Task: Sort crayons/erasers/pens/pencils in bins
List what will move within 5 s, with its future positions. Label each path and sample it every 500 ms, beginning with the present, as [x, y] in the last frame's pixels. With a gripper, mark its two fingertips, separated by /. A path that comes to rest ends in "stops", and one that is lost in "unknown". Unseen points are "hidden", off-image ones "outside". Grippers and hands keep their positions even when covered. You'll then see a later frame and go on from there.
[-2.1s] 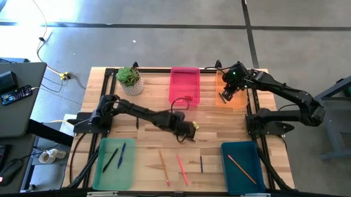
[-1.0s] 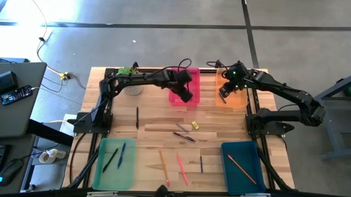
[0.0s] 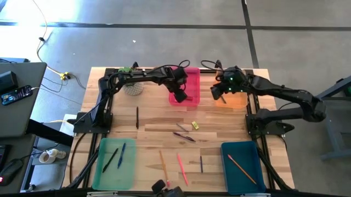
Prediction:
robot's left gripper: [178, 91]/[180, 95] [176, 88]/[179, 93] [166, 90]/[169, 95] [157, 98]/[160, 101] [144, 107]/[147, 110] [135, 117]/[139, 119] [134, 116]/[138, 117] [134, 113]/[139, 114] [133, 115]/[138, 117] [137, 116]/[137, 116] [139, 116]/[140, 116]
robot's right gripper: [210, 88]/[213, 86] [204, 92]/[207, 89] [202, 90]/[205, 87] [201, 98]/[203, 95] [197, 109]/[199, 105] stops

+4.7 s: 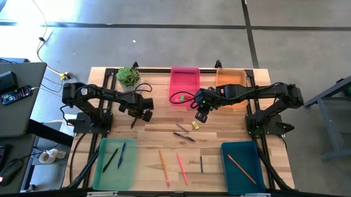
black pen: [136, 118] [139, 120] [125, 132] [115, 140] hidden [119, 153] stops
robot's left gripper: [137, 116]/[137, 116] [141, 117]/[141, 118] [128, 130]/[129, 131] [118, 149]/[119, 149] [116, 155]/[117, 156] [119, 156]/[120, 158] [119, 155]/[122, 158] [126, 146]/[127, 148] [126, 143]/[127, 145] [126, 142]/[127, 145] [127, 136]/[129, 139]
robot's right gripper: [197, 110]/[199, 106] [197, 110]/[199, 106] [197, 110]/[199, 106] [197, 110]/[199, 106] [196, 109]/[199, 106] [195, 115]/[198, 112] [194, 122]/[197, 119] [194, 126]/[198, 122] [193, 128]/[197, 123] stops

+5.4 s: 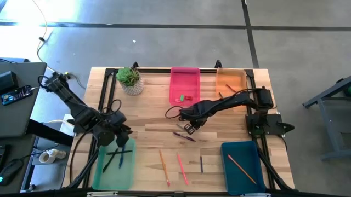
robot's left gripper: [131, 129]/[132, 132] [133, 124]/[135, 127] [140, 118]/[142, 120] [150, 121]/[151, 123] [154, 130]/[156, 132] [153, 138]/[156, 139] [157, 149]/[160, 150] [159, 157]/[162, 158] stops
robot's right gripper: [196, 126]/[197, 125] [189, 117]/[191, 115] [188, 94]/[189, 93] [188, 98]/[189, 97] [190, 99]/[191, 97] [191, 98]/[192, 95] [193, 96]/[195, 91] [190, 85]/[193, 80] [190, 82]/[193, 77] stops

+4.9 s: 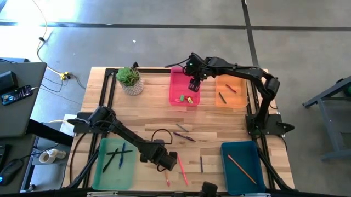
orange pencil: [165, 168] [162, 169] [161, 166] [166, 159] [171, 149] [183, 135] [194, 122] [203, 111] [207, 106] [207, 104] [210, 102]
robot's left gripper: [159, 160]/[161, 160] [160, 158]/[160, 158] [162, 156]/[163, 156] [167, 150]/[167, 150] [174, 137]/[174, 137] [188, 122]/[188, 122] [199, 114]/[199, 114] [206, 103]/[206, 103] [208, 99]/[208, 99] [208, 99]/[208, 99] [206, 100]/[206, 104]
robot's right gripper: [191, 82]/[194, 77] [195, 79]/[197, 73] [199, 84]/[201, 78] [203, 86]/[204, 80] [211, 96]/[211, 89] [213, 106]/[212, 99] [214, 114]/[213, 107] [211, 113]/[211, 107] [204, 110]/[204, 104] [204, 107]/[204, 107] [207, 106]/[207, 106]

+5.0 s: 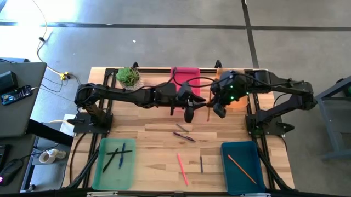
orange pencil: [210, 102] [218, 114] [225, 136] [228, 149] [231, 156] [234, 157] [236, 159] stops
robot's left gripper: [206, 100]/[206, 104] [189, 99]/[190, 103] [177, 104]/[178, 108] [177, 111]/[177, 115] [177, 116]/[177, 120] [177, 126]/[178, 131] [178, 132]/[178, 138] [180, 133]/[180, 139] [178, 132]/[178, 138] [178, 135]/[177, 135] [175, 136]/[175, 136]
robot's right gripper: [207, 106]/[207, 106] [215, 116]/[215, 116] [224, 137]/[224, 137] [232, 150]/[232, 150] [236, 157]/[237, 156] [240, 162]/[240, 162] [240, 164]/[242, 162] [236, 164]/[240, 160] [233, 158]/[236, 155] [232, 157]/[235, 154] [225, 153]/[228, 149]

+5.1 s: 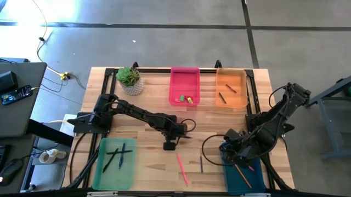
purple pen: [180, 136] [176, 142] [169, 141] [151, 138] [135, 144] [122, 148] [118, 154] [122, 161] [123, 167] stops
robot's left gripper: [174, 136]/[173, 137] [170, 142]/[170, 143] [163, 142]/[163, 142] [144, 141]/[144, 141] [128, 149]/[128, 150] [113, 155]/[114, 155] [110, 159]/[111, 160] [109, 160]/[113, 163] [110, 160]/[113, 163] [119, 149]/[121, 152] [126, 131]/[127, 135]
robot's right gripper: [224, 152]/[226, 148] [218, 148]/[221, 144] [216, 146]/[218, 142] [207, 137]/[209, 132] [193, 125]/[195, 121] [181, 124]/[183, 120] [181, 128]/[183, 125] [182, 130]/[185, 126] [183, 131]/[185, 127] [185, 130]/[187, 128] [187, 129]/[188, 129]

